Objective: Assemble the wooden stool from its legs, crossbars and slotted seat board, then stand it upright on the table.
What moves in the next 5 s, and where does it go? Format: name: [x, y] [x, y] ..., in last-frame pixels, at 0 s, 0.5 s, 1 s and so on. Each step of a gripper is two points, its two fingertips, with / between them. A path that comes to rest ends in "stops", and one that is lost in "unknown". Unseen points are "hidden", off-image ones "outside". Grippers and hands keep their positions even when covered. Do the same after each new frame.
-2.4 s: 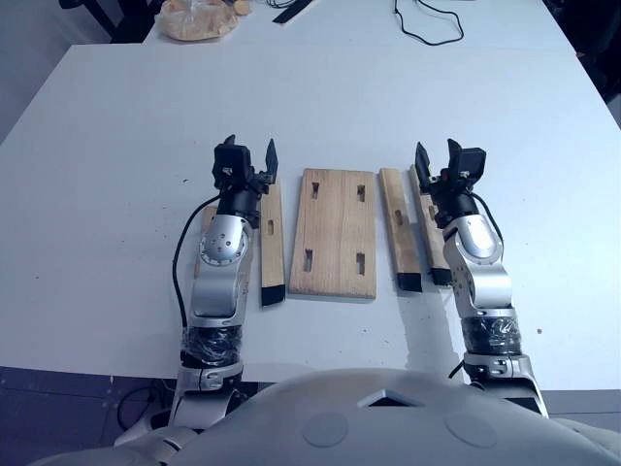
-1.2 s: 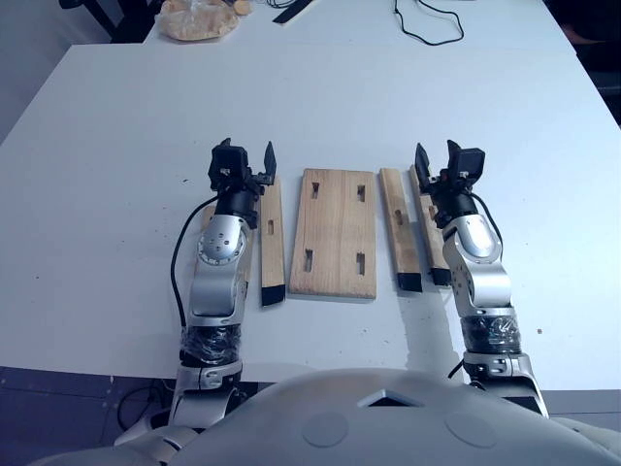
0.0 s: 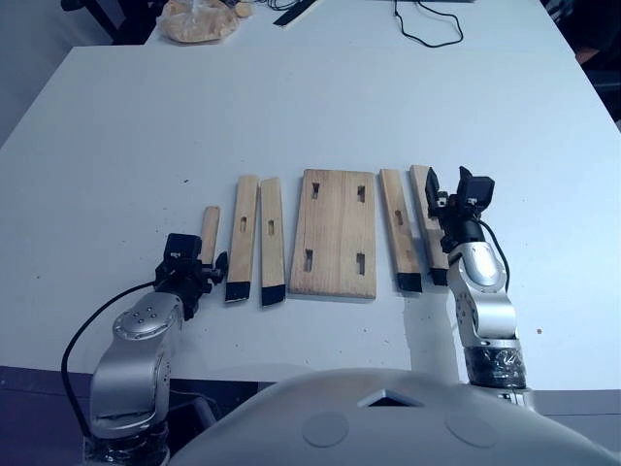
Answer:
short wooden crossbar: [206, 243] [200, 206] [249, 162] [380, 107] [393, 149] [398, 165] [433, 175] [441, 187] [440, 199] [439, 207] [438, 211]
wooden leg with black tip: [433, 225] [433, 225] [433, 225] [433, 225] [433, 225] [433, 225] [433, 225] [431, 229] [430, 233] [428, 237] [426, 241]
left gripper: [192, 249]/[224, 252] [185, 213]/[213, 214] [227, 173]/[249, 182] [343, 127]/[359, 157] [360, 160]/[374, 191] [351, 155]/[366, 192] [329, 167]/[346, 196] [324, 173]/[342, 201] [324, 176]/[342, 204] [325, 180]/[342, 208] [325, 185]/[342, 213]
right gripper: [431, 167]/[461, 166] [426, 157]/[457, 154] [411, 155]/[435, 140] [382, 168]/[385, 124] [373, 182]/[367, 145] [377, 183]/[374, 156] [418, 186]/[419, 167] [428, 197]/[429, 180] [428, 210]/[428, 193] [426, 219]/[427, 202] [423, 230]/[425, 210]

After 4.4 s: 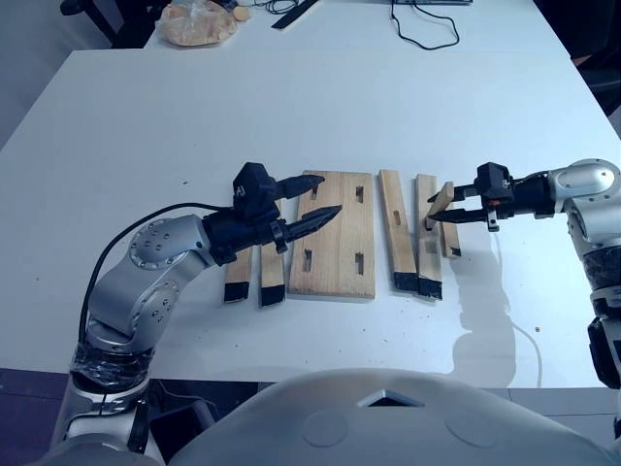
short wooden crossbar: [440, 206] [438, 210] [438, 209] [438, 205] [438, 206] [440, 207] [440, 203] [457, 200] [469, 200] [461, 182] [447, 151]
wooden leg with black tip: [428, 236] [427, 240] [426, 240] [425, 235] [425, 235] [426, 236] [424, 225] [433, 213] [440, 211] [431, 197] [417, 174]
short wooden crossbar: [448, 224] [450, 224] [451, 225] [451, 225] [451, 225] [451, 225] [450, 225] [456, 223] [461, 222] stops
left gripper: [325, 179]/[343, 207] [325, 184]/[342, 212] [324, 191]/[341, 219] [323, 198]/[339, 225] [313, 206]/[328, 232] [303, 213]/[319, 238] [301, 218]/[317, 242] [298, 225]/[314, 248] [295, 229]/[312, 251] [292, 213]/[311, 234] [288, 186]/[310, 205]
right gripper: [427, 217]/[427, 200] [424, 228]/[425, 208] [423, 210]/[426, 182] [412, 155]/[419, 117] [388, 160]/[398, 128] [389, 206]/[394, 168] [411, 270]/[409, 235] [428, 266]/[434, 235] [430, 241]/[449, 213] [430, 227]/[452, 206] [429, 205]/[451, 192]

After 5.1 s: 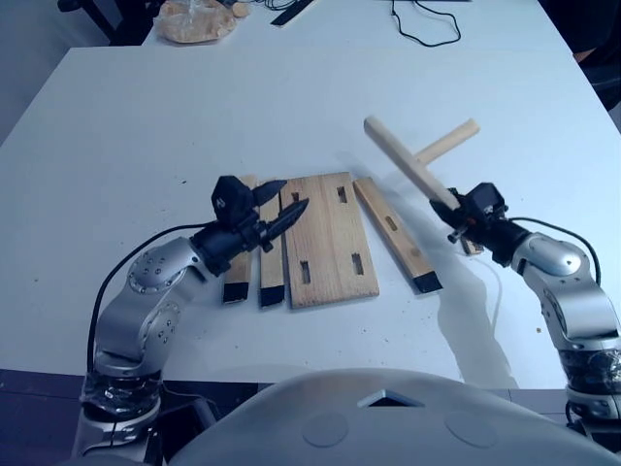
slotted wooden seat board: [325, 240] [325, 240] [325, 240] [325, 240] [325, 240] [325, 240] [324, 240] [323, 240] [331, 235] [335, 230] [335, 230]
short wooden crossbar: [444, 145] [415, 54] [382, 31] [369, 43] [351, 49] [337, 152] [336, 224] [335, 232] [344, 243] [348, 239] [349, 240]
wooden leg with black tip: [414, 170] [379, 94] [329, 77] [303, 95] [275, 98] [257, 170] [262, 225] [269, 233] [281, 245] stops
left gripper: [287, 181]/[310, 199] [311, 104]/[330, 105] [325, 78]/[344, 73] [326, 84]/[344, 84] [303, 85]/[321, 93] [289, 162]/[302, 184] [291, 218]/[300, 247] [294, 225]/[302, 253] [303, 237]/[310, 266] [285, 245]/[297, 267] [237, 235]/[261, 258]
right gripper: [429, 200]/[451, 189] [406, 139]/[426, 121] [379, 133]/[396, 111] [365, 153]/[379, 129] [377, 162]/[395, 136] [404, 162]/[425, 137] [411, 162]/[432, 138] [404, 166]/[424, 142] [401, 168]/[420, 145] [401, 170]/[420, 147] [405, 177]/[426, 155]

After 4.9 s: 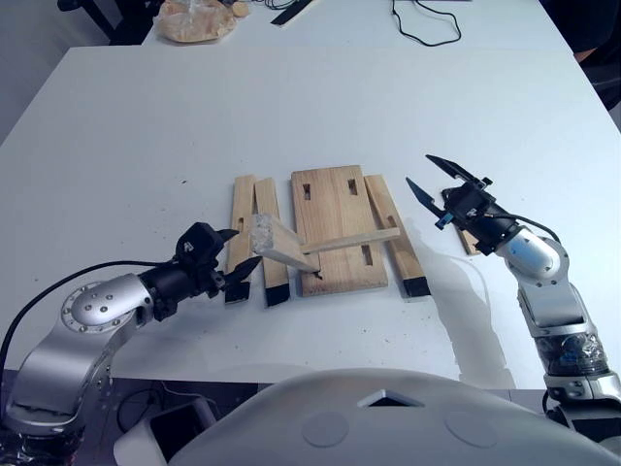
wooden leg with black tip: [242, 238] [242, 238] [257, 181] [279, 97] [307, 32] [363, 48] [408, 69] [408, 87] [411, 83] [428, 137] [439, 189]
left gripper: [239, 231]/[262, 256] [228, 249]/[257, 265] [234, 202]/[266, 220] [248, 121]/[282, 148] [266, 62]/[300, 97] [293, 89]/[324, 130] [316, 117]/[342, 164] [317, 127]/[337, 175] [313, 124]/[329, 171] [291, 197]/[303, 237] [274, 258]/[282, 293]
right gripper: [406, 177]/[426, 155] [405, 177]/[426, 155] [410, 146]/[430, 124] [419, 101]/[436, 76] [426, 64]/[442, 37] [428, 63]/[446, 33] [432, 65]/[442, 30] [441, 67]/[425, 24] [438, 65]/[428, 25] [435, 137]/[430, 101] [429, 203]/[427, 171]

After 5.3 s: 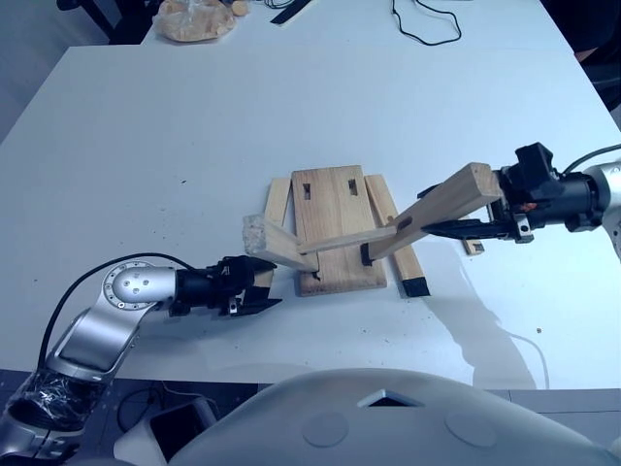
slotted wooden seat board: [335, 230] [328, 234] [324, 234] [324, 235] [324, 234] [324, 234] [322, 234] [316, 233] [313, 234] stops
short wooden crossbar: [346, 240] [336, 247] [336, 245] [339, 246] [340, 244] [339, 243] [337, 245] [335, 245] [331, 246] stops
wooden leg with black tip: [433, 214] [427, 231] [427, 228] [422, 223] [412, 221] [406, 219] [403, 220] [401, 218] stops
wooden leg with black tip: [280, 246] [267, 250] [269, 249] [271, 256] [272, 257] [272, 256] [270, 258] [268, 263] [266, 266] stops
left gripper: [278, 266]/[282, 300] [271, 260]/[278, 289] [278, 260]/[287, 287] [283, 259]/[292, 285] [284, 260]/[295, 285] [284, 259]/[295, 283] [295, 230]/[305, 255] [322, 155]/[330, 183] [362, 193]/[364, 223] [363, 190]/[366, 220] [340, 173]/[346, 202]
right gripper: [421, 229]/[417, 196] [415, 250]/[409, 217] [417, 248]/[411, 215] [414, 242]/[406, 209] [403, 239]/[393, 207] [396, 237]/[386, 206] [393, 239]/[382, 208] [390, 239]/[378, 208] stops

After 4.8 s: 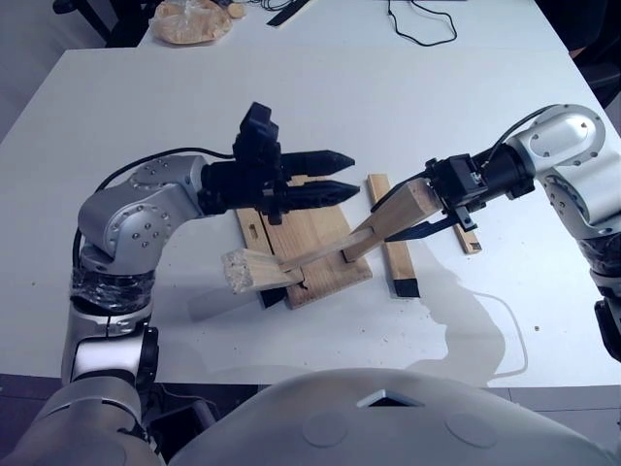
slotted wooden seat board: [310, 236] [312, 234] [314, 232] [319, 229] [325, 222] [327, 210] [324, 208] [324, 208] [324, 208] [324, 213] [321, 238]
short wooden crossbar: [327, 249] [333, 244] [340, 239] [342, 237] [339, 231] [334, 216] [328, 213] [328, 213] [328, 213] [333, 217] [360, 238]
wooden leg with black tip: [394, 220] [400, 218] [407, 216] [407, 213] [402, 208] [393, 199] [388, 198] [387, 198] [387, 198] [392, 197] [408, 194]
wooden leg with black tip: [257, 244] [258, 243] [260, 243] [260, 243] [260, 243] [259, 245] [258, 245] [250, 227] [234, 213] stops
wooden leg with black tip: [395, 235] [395, 235] [395, 235] [395, 235] [395, 235] [395, 235] [395, 235] [395, 235] [425, 215] stops
wooden leg with black tip: [261, 272] [269, 260] [277, 249] [280, 246] [279, 237] [272, 215] [267, 207] [267, 207] [267, 207] [277, 216] [323, 266]
left gripper: [355, 161]/[360, 189] [318, 190]/[324, 220] [281, 219]/[289, 251] [273, 234]/[282, 265] [280, 232]/[291, 259] [275, 218]/[288, 246] [268, 223]/[284, 264] [249, 212]/[265, 252] [227, 198]/[247, 234] [264, 147]/[293, 178] [324, 192]/[350, 226]
right gripper: [384, 240]/[371, 210] [392, 237]/[380, 207] [399, 234]/[388, 204] [397, 233]/[387, 203] [390, 228]/[381, 199] [384, 218]/[379, 187] [398, 222]/[398, 183] [375, 233]/[378, 199] [408, 213]/[411, 183] [402, 226]/[408, 189] [387, 292]/[386, 258]

